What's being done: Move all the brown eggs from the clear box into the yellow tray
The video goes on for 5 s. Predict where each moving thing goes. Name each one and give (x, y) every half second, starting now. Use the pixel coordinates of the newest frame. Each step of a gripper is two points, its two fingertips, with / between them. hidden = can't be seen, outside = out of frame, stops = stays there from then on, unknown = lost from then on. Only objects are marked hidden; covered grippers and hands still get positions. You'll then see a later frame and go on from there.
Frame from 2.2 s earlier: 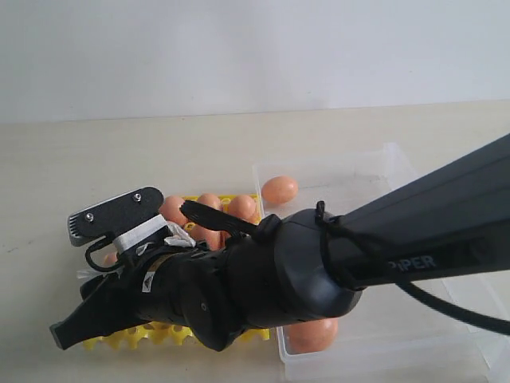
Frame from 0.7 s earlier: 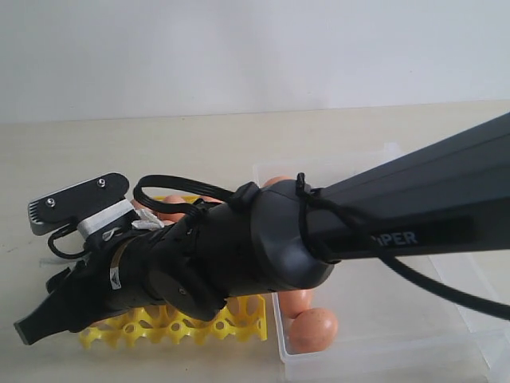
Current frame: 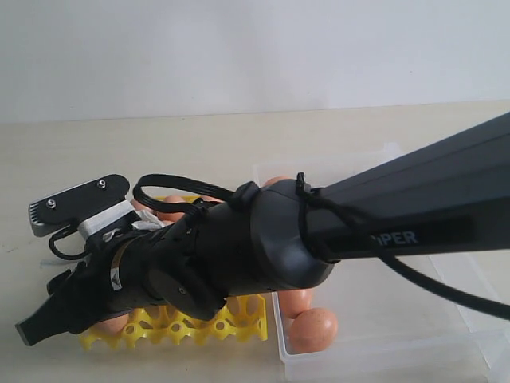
robot's right gripper: (60, 300)/(105, 274) (63, 278)/(100, 254) (50, 256)/(87, 232) (28, 279)/(76, 246) (52, 308)/(96, 273) (69, 314)/(110, 276) (61, 291)/(104, 252) (229, 232)/(234, 228) (305, 187)/(328, 177) (264, 167)/(294, 156) (261, 148)/(291, 138)

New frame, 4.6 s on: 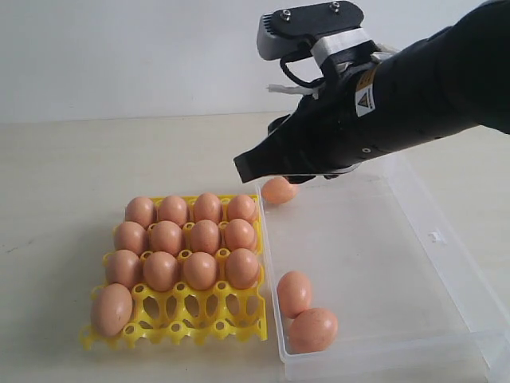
brown egg: (295, 294) (295, 294) (295, 294) (295, 294) (295, 294) (295, 294) (295, 294) (296, 293) (300, 288) (300, 258) (226, 178)
brown egg: (313, 330) (313, 330) (313, 330) (313, 330) (313, 330) (313, 330) (313, 330) (313, 330) (314, 330) (308, 322) (302, 306)
robot's right gripper: (262, 163)/(291, 152) (268, 141)/(298, 132) (284, 137)/(315, 127) (335, 159)/(365, 154) (326, 236)/(364, 230) (306, 251)/(349, 254) (290, 266)/(330, 272) (278, 281)/(318, 285) (280, 285)/(316, 288) (277, 257)/(312, 254) (204, 190)/(243, 179)

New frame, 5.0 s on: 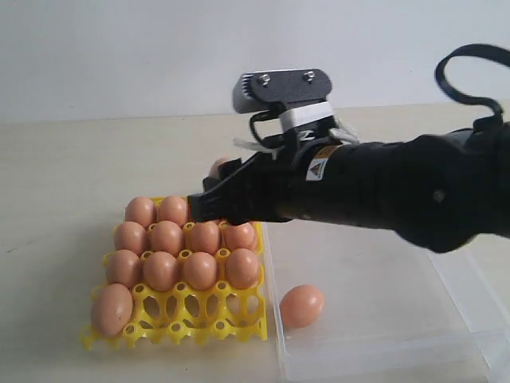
brown egg: (226, 178) (169, 231) (143, 265) (142, 275) (146, 282) (151, 294) (154, 302) hidden (154, 308) stops
robot's right gripper: (204, 190)/(243, 179) (132, 256)/(173, 232) (123, 270)/(165, 250) (110, 287)/(152, 266) (116, 301)/(158, 279) (120, 309)/(161, 286) (120, 308)/(160, 284) (115, 307)/(163, 278) (113, 238)/(137, 223) (196, 187)/(204, 183) (275, 211)/(320, 211)

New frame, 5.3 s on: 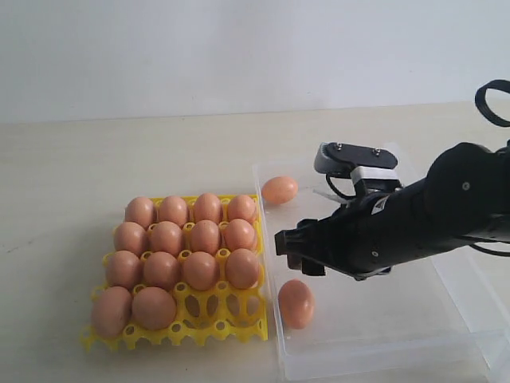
brown egg: (296, 304) (296, 304) (296, 304) (300, 302) (304, 300) (306, 300) (304, 259) (248, 237) (204, 248) (201, 279) (201, 290)
robot's right gripper: (289, 258)/(333, 259) (288, 274)/(333, 278) (279, 282)/(324, 285) (277, 303)/(322, 303) (278, 296)/(322, 295) (278, 289)/(322, 287) (281, 278)/(316, 273) (223, 197)/(264, 186) (166, 246)/(206, 233) (163, 273)/(203, 260) (166, 282)/(206, 269)

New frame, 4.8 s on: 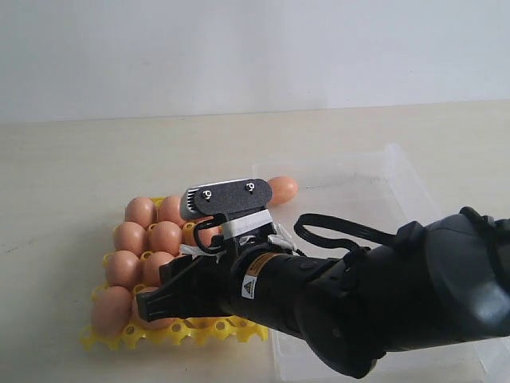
brown egg: (201, 282) (201, 300) (201, 308) stops
robot's right gripper: (164, 276)/(204, 263) (167, 282)/(206, 269) (163, 284)/(209, 268) (165, 239)/(206, 225) (263, 156)/(273, 157) (278, 136)/(307, 150) (272, 172)/(299, 187) (272, 182)/(297, 200) (274, 178)/(297, 197) stops

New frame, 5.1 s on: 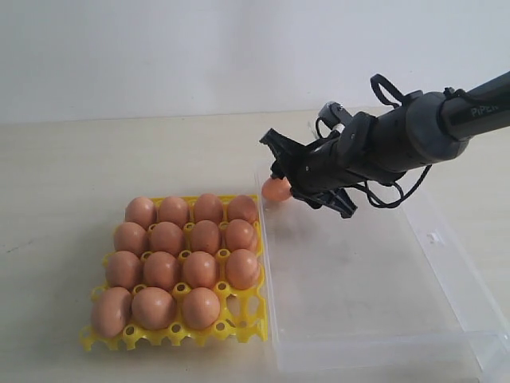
brown egg: (279, 188) (279, 188) (279, 187) (280, 186) (282, 189) (293, 197) (294, 198) (284, 195) (285, 199) (284, 199) (281, 201)
robot's right gripper: (277, 176)/(298, 196) (275, 175)/(302, 201) (276, 173)/(302, 198) (278, 172)/(303, 196) (279, 173)/(301, 194) (307, 179)/(311, 181) (318, 162)/(333, 166) (267, 172)/(297, 181) (257, 173)/(291, 178) (256, 173)/(291, 174) (269, 163)/(304, 163)

